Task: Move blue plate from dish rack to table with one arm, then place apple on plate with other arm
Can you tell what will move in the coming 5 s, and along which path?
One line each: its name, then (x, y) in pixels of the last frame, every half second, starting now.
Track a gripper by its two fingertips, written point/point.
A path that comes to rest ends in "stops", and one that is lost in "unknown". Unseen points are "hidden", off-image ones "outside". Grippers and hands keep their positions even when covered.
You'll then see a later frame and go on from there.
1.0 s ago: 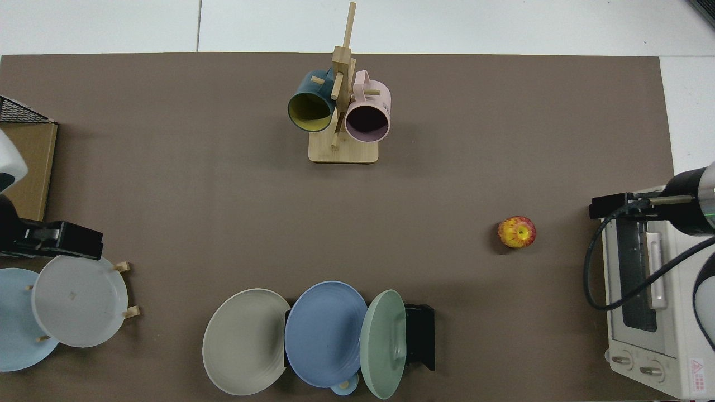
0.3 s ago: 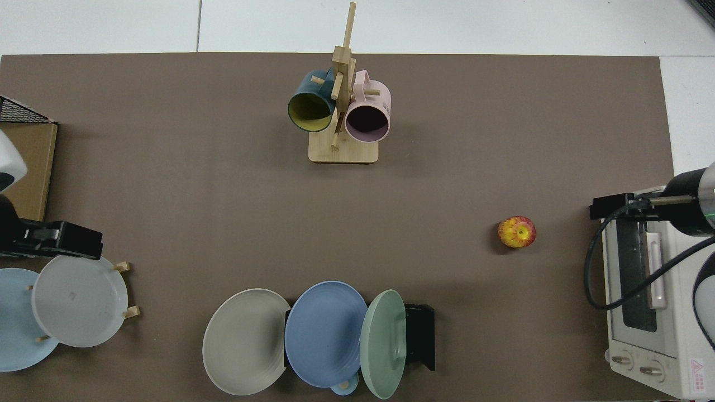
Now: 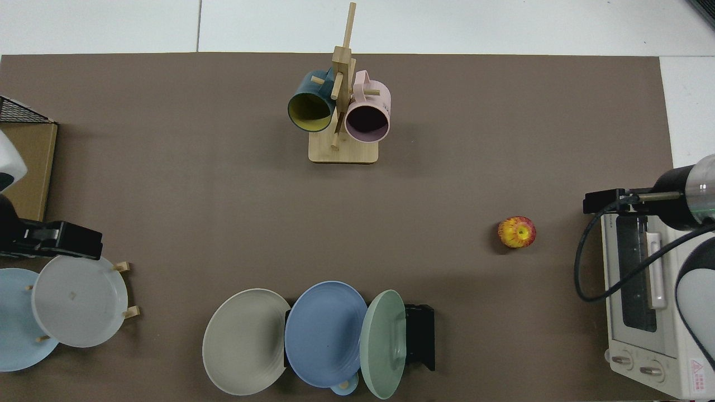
blue plate: (327, 334) (327, 334) (327, 334) (327, 334) (327, 334) (327, 337) (305, 329) (279, 252) (290, 228) (313, 221) (338, 230)
red-yellow apple: (516, 232) (516, 232) (516, 232) (516, 232) (516, 232) (516, 232) (516, 232) (516, 232) (518, 227) (528, 210) (540, 197)
robot's left gripper: (95, 252)/(23, 250) (95, 252)/(23, 250) (133, 256)/(63, 250) (308, 310)/(258, 297) (321, 329)/(278, 319) (309, 334)/(294, 331) (286, 323)/(279, 322) (254, 251)/(246, 250) (259, 225)/(253, 224) (285, 218)/(280, 218) (313, 228)/(308, 227)
robot's right gripper: (644, 209)/(588, 207) (611, 211)/(560, 210) (587, 214)/(540, 215) (584, 216)/(537, 217) (565, 218)/(522, 219) (537, 227)/(498, 228) (530, 232)/(492, 233) (529, 234)/(492, 235) (526, 233)/(497, 234) (538, 210)/(507, 212) (551, 197)/(516, 199)

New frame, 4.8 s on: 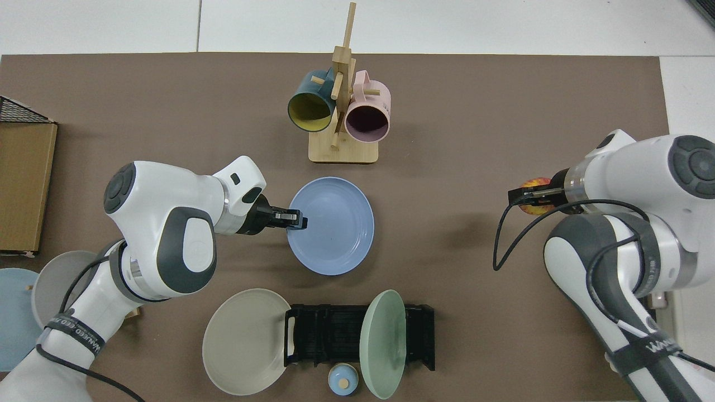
blue plate: (331, 226) (349, 236) stops
red-yellow apple: (538, 197) (543, 197) (520, 200) (430, 223) (368, 237) hidden hidden (349, 248) stops
robot's left gripper: (305, 223)/(300, 223) (316, 228)/(303, 227) (308, 220)/(271, 215) (233, 212)/(181, 202) (153, 214)/(87, 213) (151, 215)/(83, 214) (126, 214)/(58, 217) (123, 219)/(54, 223) (120, 223)/(51, 227) stops
robot's right gripper: (549, 198)/(515, 200) (553, 198)/(519, 201) (538, 200)/(504, 203) (437, 224)/(402, 225) (376, 239)/(343, 236) (365, 243)/(334, 241) (369, 247)/(331, 245) (395, 224)/(352, 220) (522, 195)/(472, 195) (639, 222)/(583, 224) (649, 208)/(593, 212)

